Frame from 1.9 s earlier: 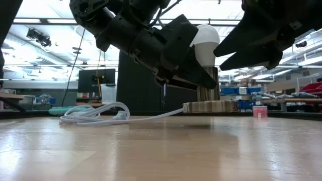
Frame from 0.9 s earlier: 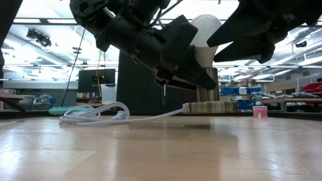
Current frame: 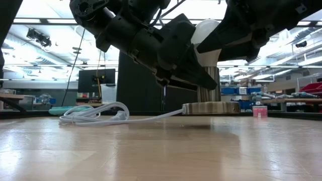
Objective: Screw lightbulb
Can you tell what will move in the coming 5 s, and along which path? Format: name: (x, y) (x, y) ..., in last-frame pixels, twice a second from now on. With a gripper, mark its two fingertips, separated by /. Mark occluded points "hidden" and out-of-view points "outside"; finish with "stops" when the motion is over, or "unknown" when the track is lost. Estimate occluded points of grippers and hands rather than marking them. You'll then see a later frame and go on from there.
white light bulb: (207, 44) (206, 43) (204, 46) (201, 46) (198, 46) (200, 45) (203, 43) (206, 42) (205, 43) stops
brushed metal lamp base with white cord: (210, 95) (212, 93) (209, 97) (206, 94) (203, 92) (204, 91) (205, 90) (208, 91) (209, 92) (209, 95) (209, 95)
robot's left gripper: (208, 92)/(215, 89) (209, 91)/(216, 87) (207, 94)/(214, 91) (205, 90)/(213, 87) (198, 87)/(209, 85) (199, 86)/(210, 84) (200, 88)/(210, 85) (203, 88)/(213, 85) (207, 89)/(215, 86) stops
robot's right gripper: (198, 51)/(204, 60) (198, 53)/(202, 60) (197, 59)/(202, 67) (195, 57)/(202, 65) (185, 61)/(196, 66) (186, 59)/(198, 63) (188, 59)/(203, 65) (197, 47)/(203, 56) (192, 52)/(199, 60) (194, 48)/(199, 57) (200, 49)/(204, 59)

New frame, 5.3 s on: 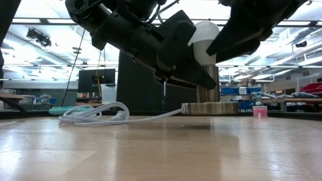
white light bulb: (205, 45) (207, 42) (207, 43) (206, 47) (207, 47) (206, 47) (206, 48) (206, 48) (205, 49) (205, 50) (204, 52)
brushed metal lamp base with white cord: (209, 95) (210, 95) (210, 99) (206, 105) (205, 106) (205, 105) (205, 106) (205, 107) (205, 107) (204, 107) (202, 107)
robot's left gripper: (207, 90)/(214, 88) (210, 91)/(216, 88) (208, 97)/(212, 95) (208, 99)/(211, 96) (206, 101)/(210, 98) (207, 101)/(210, 97) (206, 101)/(210, 98) (206, 101)/(210, 98) (206, 101)/(210, 98) (206, 101)/(210, 98) (204, 101)/(209, 99)
robot's right gripper: (208, 54)/(211, 63) (215, 57)/(212, 64) (215, 56)/(209, 66) (214, 56)/(207, 66) (205, 58)/(200, 67) (201, 59)/(197, 69) (201, 67)/(194, 72) (201, 69)/(195, 73) (201, 69)/(195, 73) (201, 70)/(195, 73) (196, 71)/(197, 76)

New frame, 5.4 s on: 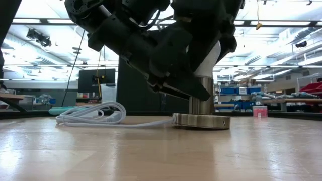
robot's right gripper: (190, 73)/(200, 77) (186, 73)/(200, 78) (184, 68)/(196, 73) (186, 55)/(196, 63) (188, 40)/(197, 51) (213, 14)/(218, 27) (231, 64)/(232, 67) (213, 66)/(215, 68) (205, 86)/(206, 89) (202, 71)/(201, 77) (196, 64)/(196, 72)

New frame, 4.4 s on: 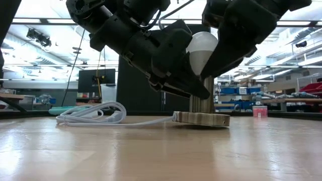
white light bulb: (203, 55) (203, 55) (202, 55) (202, 55) (202, 55) (200, 55) (198, 54) (197, 51) (201, 51) (207, 53) (207, 52)
brushed metal lamp base with white cord: (202, 106) (202, 106) (202, 106) (202, 105) (202, 105) (201, 105) (200, 103) stops
robot's left gripper: (201, 100)/(208, 98) (201, 100)/(208, 98) (201, 100)/(208, 98) (201, 100)/(208, 98) (201, 100)/(208, 98) (201, 100)/(208, 98) (195, 97)/(205, 96) (194, 93)/(204, 92) (194, 95)/(204, 94) (195, 96)/(205, 95) (197, 97)/(206, 96)
robot's right gripper: (203, 75)/(202, 81) (196, 64)/(197, 72) (190, 62)/(192, 69) (191, 67)/(192, 72) (191, 67)/(192, 72) (190, 66)/(193, 73) (183, 69)/(191, 74) (181, 64)/(190, 70) (181, 61)/(191, 69) (183, 53)/(191, 62) (179, 56)/(187, 66)

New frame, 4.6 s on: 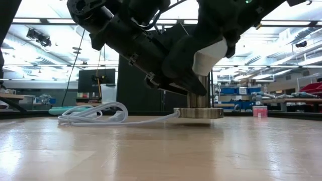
white light bulb: (208, 53) (207, 52) (206, 51) (206, 46) (254, 78) (307, 110) (321, 115) (321, 115) (319, 110) (312, 100) (286, 63)
brushed metal lamp base with white cord: (198, 101) (200, 101) (201, 100) (204, 95) (199, 102) (193, 109) stops
robot's left gripper: (196, 97)/(205, 95) (198, 97)/(206, 96) (200, 96)/(208, 95) (203, 93)/(211, 90) (194, 106)/(201, 106) (186, 113)/(192, 115) (188, 109)/(195, 114) (188, 108)/(197, 113) (188, 108)/(197, 111) (190, 109)/(198, 112) (202, 95)/(210, 98)
robot's right gripper: (181, 54)/(189, 63) (178, 55)/(185, 65) (175, 51)/(182, 62) (172, 44)/(177, 55) (182, 45)/(185, 55) (217, 45)/(217, 59) outside/(314, 73) outside outside outside (289, 50)/(282, 65)

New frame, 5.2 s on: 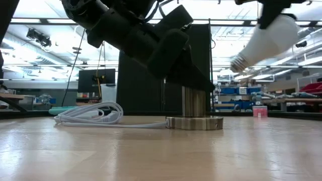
white light bulb: (270, 40) (243, 40) (212, 34) (203, 50) (212, 59) (280, 105) (299, 110) (298, 110) (299, 110) (285, 110) (264, 110)
robot's left gripper: (205, 90)/(213, 92) (196, 66)/(204, 68) (173, 67)/(177, 64) (166, 77)/(170, 75) (164, 84)/(169, 82) (167, 79)/(172, 77) (177, 69)/(184, 62) (175, 72)/(182, 65) (171, 78)/(178, 70) (170, 78)/(179, 67) (169, 69)/(179, 54)
robot's right gripper: (261, 28)/(259, 51) (228, 24)/(229, 47) (197, 17)/(201, 42) (183, 33)/(188, 53) (182, 36)/(186, 54) (271, 50)/(262, 61) (298, 78)/(278, 72) (293, 77)/(280, 80) outside/(309, 103) outside/(306, 121) (311, 121)/(282, 114)

